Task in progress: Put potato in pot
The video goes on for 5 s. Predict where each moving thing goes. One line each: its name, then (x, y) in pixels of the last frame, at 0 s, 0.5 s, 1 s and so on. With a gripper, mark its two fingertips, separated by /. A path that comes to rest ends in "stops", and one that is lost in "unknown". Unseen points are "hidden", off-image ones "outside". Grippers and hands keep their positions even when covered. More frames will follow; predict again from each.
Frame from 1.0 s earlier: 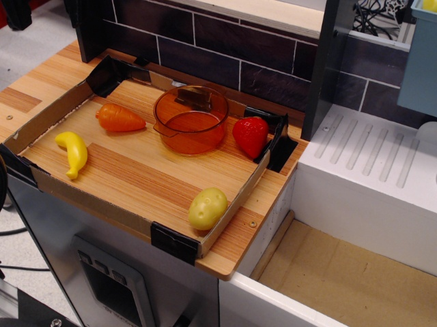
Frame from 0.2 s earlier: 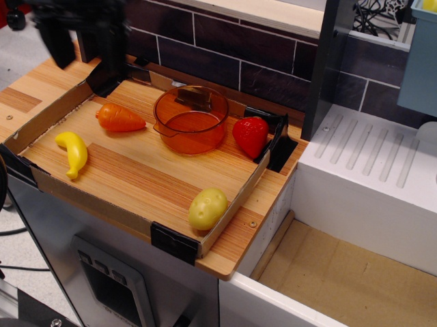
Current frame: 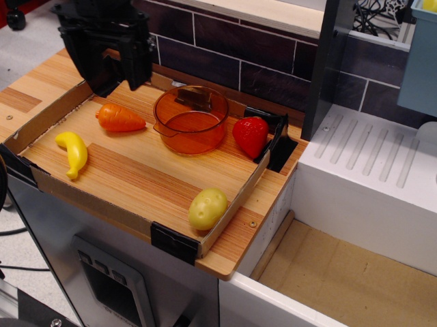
yellow-green toy potato: (208, 208) (208, 208) (208, 208) (206, 210) (186, 204) (169, 161) (154, 91) (167, 78) (177, 115) (179, 116) (180, 118)
black robot gripper: (94, 89)/(135, 89) (125, 118)/(172, 130) (146, 164)/(193, 180) (161, 196)/(207, 213) (163, 213)/(208, 232) (150, 174)/(191, 185) (137, 108)/(178, 110) (151, 90)/(191, 91) (163, 103)/(210, 105) (133, 66)/(181, 72) (102, 29)/(152, 39)

